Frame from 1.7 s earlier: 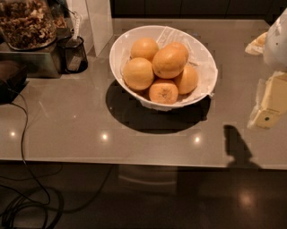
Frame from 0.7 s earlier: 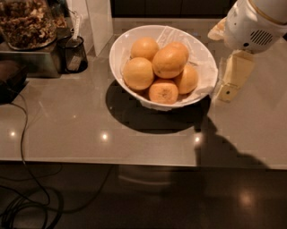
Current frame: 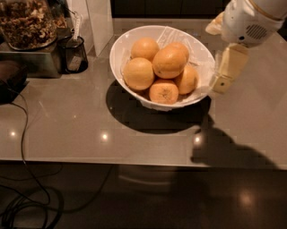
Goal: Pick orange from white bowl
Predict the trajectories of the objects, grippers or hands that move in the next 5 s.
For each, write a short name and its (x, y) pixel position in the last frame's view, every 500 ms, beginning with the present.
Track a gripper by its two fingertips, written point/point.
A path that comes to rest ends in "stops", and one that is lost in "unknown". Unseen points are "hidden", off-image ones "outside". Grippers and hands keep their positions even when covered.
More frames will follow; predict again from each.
robot gripper: (215, 94)/(207, 30) (204, 85)/(198, 24) (195, 84)/(192, 28) (189, 84)/(188, 38) (187, 79)/(186, 46) (186, 81)/(185, 39) (181, 77)/(179, 36) (175, 74)/(172, 37) (172, 72)/(169, 37) (172, 70)/(167, 38) (173, 68)/(168, 38)

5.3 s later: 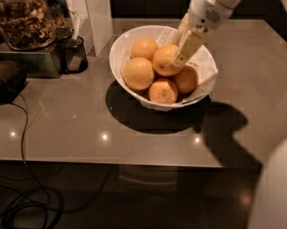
orange: (169, 60) (169, 62) (169, 62) (169, 62) (169, 62) (168, 62) (169, 63) (168, 63) (168, 63) (180, 52) (200, 32)
robot gripper: (176, 65)/(174, 40) (177, 67)/(175, 45) (177, 66)/(175, 45) (177, 67)/(175, 45) (177, 70)/(175, 46) (173, 85)/(172, 45) (170, 88)/(170, 45) (168, 83)/(169, 47) (167, 76)/(168, 48) (181, 65)/(180, 36) (201, 46)/(199, 13)

